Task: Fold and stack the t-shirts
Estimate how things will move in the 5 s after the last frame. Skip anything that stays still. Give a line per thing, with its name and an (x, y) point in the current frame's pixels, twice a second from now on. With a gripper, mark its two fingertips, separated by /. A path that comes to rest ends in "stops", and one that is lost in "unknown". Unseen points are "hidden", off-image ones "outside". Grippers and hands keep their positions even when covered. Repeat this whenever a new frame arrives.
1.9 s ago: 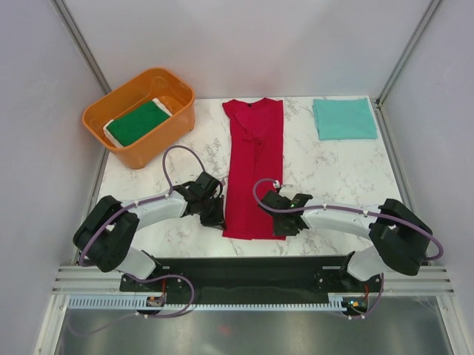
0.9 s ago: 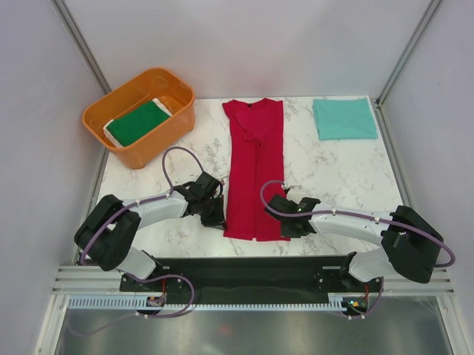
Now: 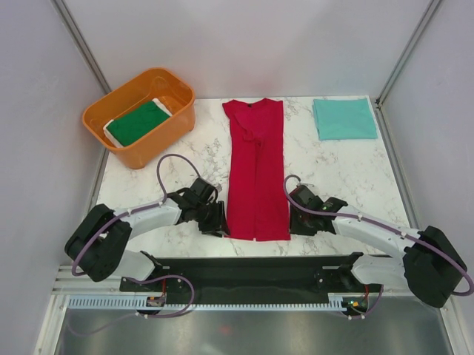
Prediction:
red t-shirt: (256, 170) (256, 170) (257, 172) (257, 172) (257, 172) (257, 172) (258, 178) (257, 175) (256, 165) (256, 156) (257, 150)
robot's left gripper: (222, 234)/(229, 234) (228, 235)/(230, 235) (229, 237)/(229, 237) (225, 239)/(231, 237) (226, 239)/(229, 238) (228, 239)/(228, 239) (229, 245)/(229, 245) (233, 248)/(233, 248) (241, 207)/(241, 207) (237, 162)/(237, 162) (238, 149)/(238, 149)
robot's right gripper: (288, 232)/(296, 233) (287, 236)/(292, 237) (289, 239)/(289, 239) (289, 240)/(295, 242) (286, 240)/(291, 241) (288, 242)/(288, 242) (292, 244)/(292, 244) (291, 242)/(291, 242) (284, 207)/(284, 207) (278, 162)/(278, 162) (281, 149)/(281, 149)

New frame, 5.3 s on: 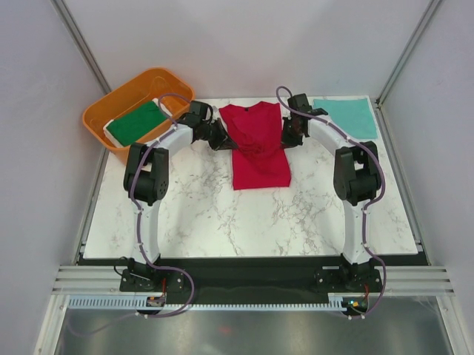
red t-shirt: (257, 146) (257, 146) (257, 144) (257, 143) (257, 143) (257, 143) (257, 144) (258, 145) (262, 154) (264, 162) (264, 166)
robot's left gripper: (237, 147)/(237, 147) (234, 147)/(234, 147) (235, 143)/(235, 143) (224, 148)/(232, 143) (234, 180)/(244, 178) (233, 185)/(243, 183) (237, 184)/(240, 184) (236, 183)/(236, 183) (234, 189)/(234, 189) (228, 205)/(232, 204) (238, 177)/(240, 176)
robot's right gripper: (282, 147)/(282, 147) (283, 143)/(283, 143) (284, 136)/(284, 136) (285, 134)/(295, 136) (292, 170)/(300, 171) (288, 177)/(295, 177) (288, 179)/(291, 179) (293, 181)/(293, 181) (295, 194)/(295, 194) (296, 207)/(296, 207) (294, 185)/(295, 185)

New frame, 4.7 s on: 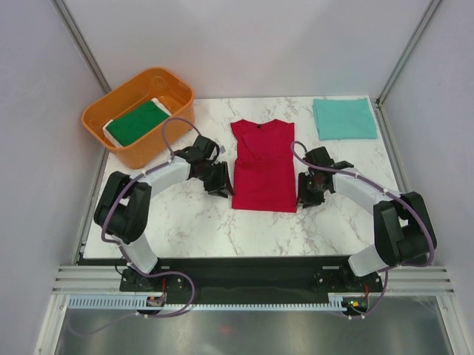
red t-shirt: (264, 166) (264, 166) (264, 166) (264, 166) (264, 166) (264, 166) (264, 166) (264, 166) (264, 166) (265, 174) (264, 182)
robot's left gripper: (228, 196)/(233, 195) (243, 172)/(245, 171) (244, 166)/(246, 165) (241, 160)/(243, 160) (231, 159)/(238, 157) (226, 205)/(235, 202) (229, 210)/(237, 207) (230, 209)/(236, 206) (234, 207)/(234, 207) (238, 213)/(238, 213) (240, 232)/(240, 232)
robot's right gripper: (296, 206)/(302, 206) (289, 173)/(289, 173) (288, 167)/(288, 167) (293, 160)/(293, 160) (296, 159)/(306, 162) (300, 205)/(308, 212) (296, 207)/(303, 213) (294, 207)/(300, 213) (295, 208)/(298, 211) (300, 212)/(300, 212) (307, 221)/(307, 221)

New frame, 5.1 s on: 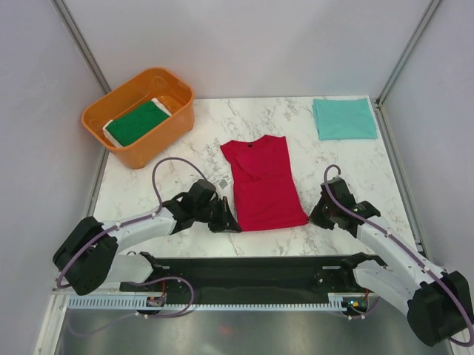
red t-shirt: (264, 184) (261, 173) (260, 164) (259, 158) (258, 155) stops
robot's left gripper: (240, 229)/(240, 229) (241, 208)/(241, 208) (232, 161)/(232, 161) (231, 142)/(231, 142) (230, 137)/(230, 137) (220, 145)/(230, 141) (230, 170)/(238, 167) (234, 166)/(237, 166) (231, 163)/(236, 161) (233, 164)/(238, 163) (234, 166)/(238, 164)
robot's right gripper: (308, 220)/(308, 220) (305, 191)/(305, 191) (290, 145)/(290, 145) (284, 129)/(284, 129) (279, 128)/(279, 128) (281, 137)/(292, 139) (285, 155)/(294, 155) (288, 163)/(288, 163) stops

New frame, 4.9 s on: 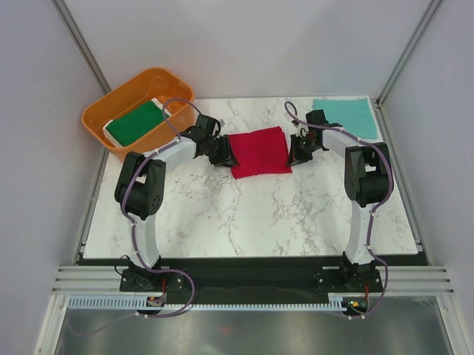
robot's right gripper: (287, 165)/(287, 165) (288, 165)/(288, 165) (291, 167)/(291, 167) (292, 169)/(292, 169) (293, 170)/(295, 170) (294, 173)/(295, 173) (294, 173)/(295, 173) (294, 173)/(296, 173) (295, 173)/(295, 173) stops

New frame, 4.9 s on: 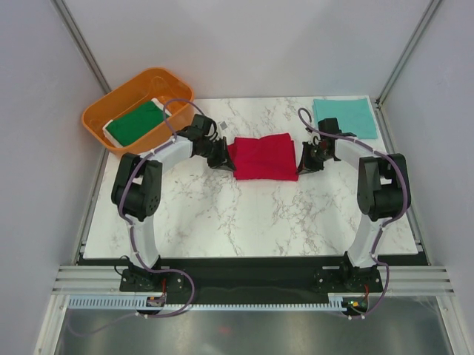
robot's left gripper: (235, 169)/(235, 169) (228, 178)/(237, 175) (238, 142)/(247, 141) (240, 145)/(247, 145) (238, 143)/(238, 143) (233, 138)/(240, 136) (254, 155)/(260, 155) (235, 182)/(241, 181) (252, 159)/(257, 158) (241, 173)/(247, 172) (236, 177)/(244, 175)
robot's right gripper: (298, 173)/(298, 173) (299, 179)/(303, 180) (294, 147)/(302, 148) (292, 146)/(296, 146) (295, 143)/(295, 143) (295, 140)/(300, 142) (286, 163)/(292, 164) (292, 176)/(297, 177) (285, 172)/(288, 172) (289, 177)/(294, 178) (296, 179)/(305, 181)

